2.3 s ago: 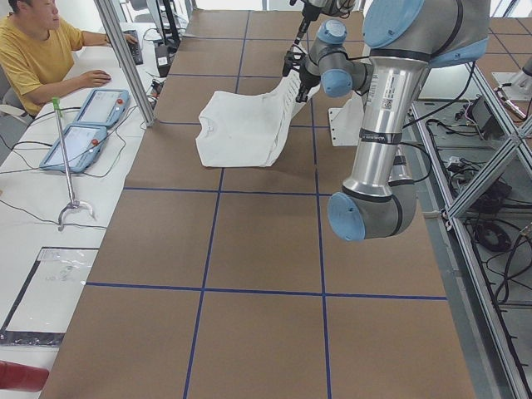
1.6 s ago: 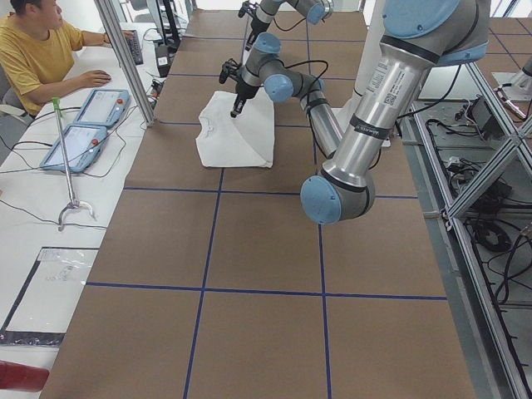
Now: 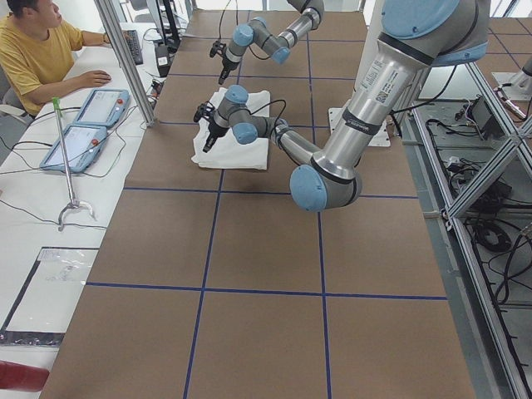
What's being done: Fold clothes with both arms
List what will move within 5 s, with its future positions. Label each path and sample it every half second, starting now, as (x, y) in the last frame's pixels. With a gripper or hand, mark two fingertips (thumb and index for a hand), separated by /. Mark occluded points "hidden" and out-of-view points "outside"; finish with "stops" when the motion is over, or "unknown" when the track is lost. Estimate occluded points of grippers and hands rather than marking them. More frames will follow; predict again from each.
white shirt: (233, 130) (233, 130) (233, 130) (233, 130) (230, 136) (225, 145) (219, 154) (211, 158) (208, 161) stops
hand on the right: (121, 41)/(127, 38) (121, 41)/(126, 39) (120, 41)/(125, 39) (119, 41)/(124, 39) (105, 42)/(107, 42) (82, 43)/(79, 46) (68, 46)/(63, 51) (72, 52)/(68, 56) (75, 57)/(71, 60) (76, 61)/(72, 65) (76, 62)/(72, 66)
robot's left gripper: (205, 152)/(207, 149) (230, 156)/(237, 142) (250, 167)/(256, 152) (257, 168)/(262, 154) (259, 160)/(259, 159) (243, 170)/(243, 169) (183, 192)/(184, 191) (159, 185)/(160, 185) (166, 181)/(175, 173) (171, 184)/(184, 171) (173, 189)/(186, 175)
robot's right gripper: (221, 85)/(224, 79) (227, 80)/(231, 69) (229, 79)/(234, 69) (230, 80)/(234, 69) (231, 81)/(234, 70) (232, 83)/(236, 72) (234, 86)/(238, 75) (236, 90)/(239, 80) (229, 99)/(235, 90) (218, 120)/(225, 112) (216, 129)/(222, 121)

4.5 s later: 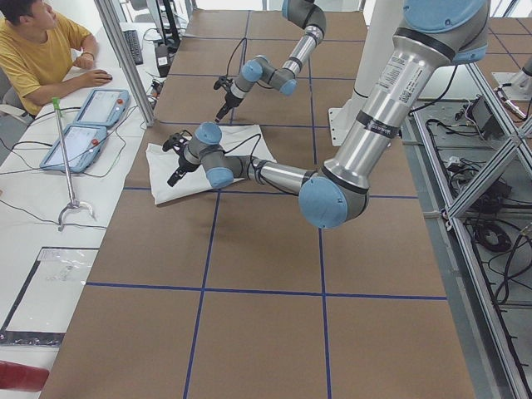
white shirt: (208, 162) (208, 162) (208, 162) (208, 162) (208, 162) (218, 150) (231, 134) (236, 129) stops
robot's right gripper: (217, 121)/(225, 113) (216, 129)/(222, 121) (218, 131)/(223, 124) (218, 131)/(222, 125) (220, 129)/(221, 129) (225, 120)/(225, 120) (246, 103)/(247, 103) (260, 98)/(260, 97) (256, 99)/(259, 91) (238, 104)/(244, 92) (220, 113)/(227, 100)

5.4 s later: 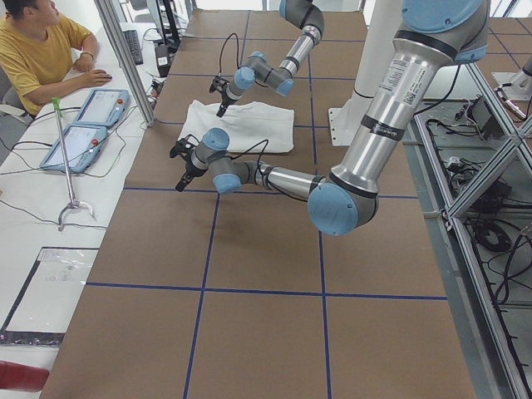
robot's right gripper: (218, 116)/(225, 102) (221, 115)/(226, 100) (222, 113)/(227, 98) (227, 105)/(231, 89) (230, 93)/(232, 76) (223, 93)/(226, 77) (211, 105)/(215, 90) (212, 113)/(217, 98) (216, 113)/(219, 97) (219, 109)/(221, 92) (222, 99)/(221, 82)

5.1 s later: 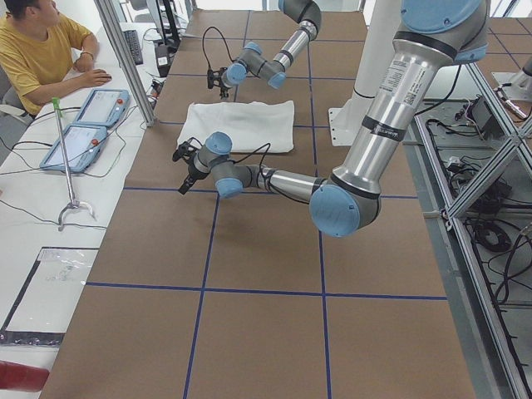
robot's left gripper: (181, 191)/(193, 177) (181, 189)/(193, 175) (192, 178)/(202, 161) (227, 157)/(234, 138) (262, 153)/(265, 134) (272, 152)/(274, 135) (278, 152)/(280, 138) (279, 152)/(281, 140) (280, 154)/(281, 141) (283, 153)/(284, 142) (283, 149)/(284, 145)
robot's right gripper: (222, 96)/(221, 79) (219, 90)/(218, 73) (235, 90)/(235, 77) (261, 85)/(263, 78) (276, 88)/(278, 83) stops

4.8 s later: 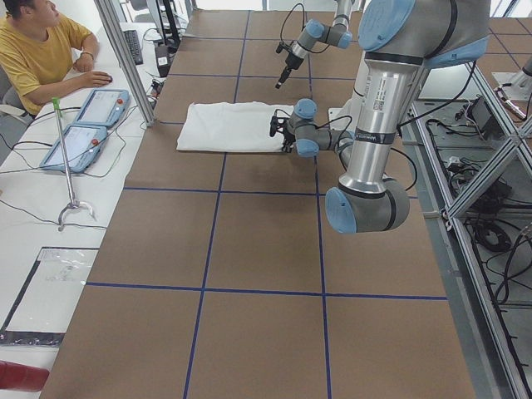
white shirt: (238, 128) (238, 127) (238, 127) (238, 127) (238, 127) (238, 127) (238, 127) (238, 127) (238, 127) (247, 125) (255, 123)
robot's left gripper: (283, 152)/(284, 143) (284, 146)/(284, 145) (284, 145)/(284, 144) (284, 144)/(284, 143) (283, 144)/(283, 143) (283, 144)/(283, 143) (283, 144)/(283, 143) (283, 144)/(283, 143) (283, 144)/(283, 143) (284, 138)/(284, 138) (295, 113)/(295, 113)
robot's right gripper: (277, 89)/(279, 83) (278, 91)/(282, 86) (280, 103)/(288, 100) (282, 113)/(290, 108) (285, 115)/(294, 110) (284, 115)/(293, 111) (284, 117)/(292, 112) (282, 117)/(291, 113) (285, 117)/(286, 116) (284, 112)/(285, 112) (298, 89)/(298, 89)

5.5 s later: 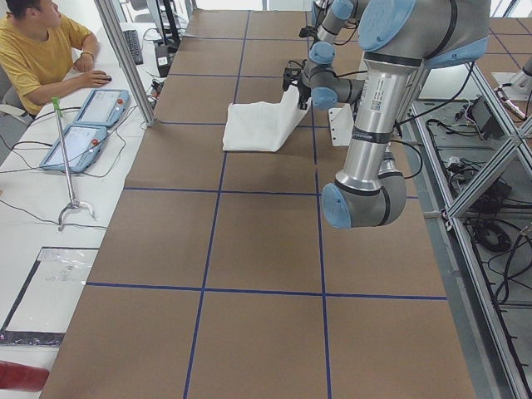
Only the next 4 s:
white shirt: (264, 121) (258, 122) (251, 124) (248, 126) stops
robot's left gripper: (299, 107)/(299, 107) (275, 112)/(275, 111) (245, 119)/(245, 119) (232, 130)/(232, 129) (229, 135)/(230, 133) (222, 138)/(228, 126) (216, 144)/(226, 130) stops
robot's right gripper: (303, 79)/(303, 79) (281, 80)/(282, 79) (261, 85)/(261, 85) (245, 99)/(246, 98) (236, 100)/(237, 100) (231, 100)/(237, 96) (234, 113)/(244, 104) (228, 118)/(237, 107) (213, 103)/(222, 91)

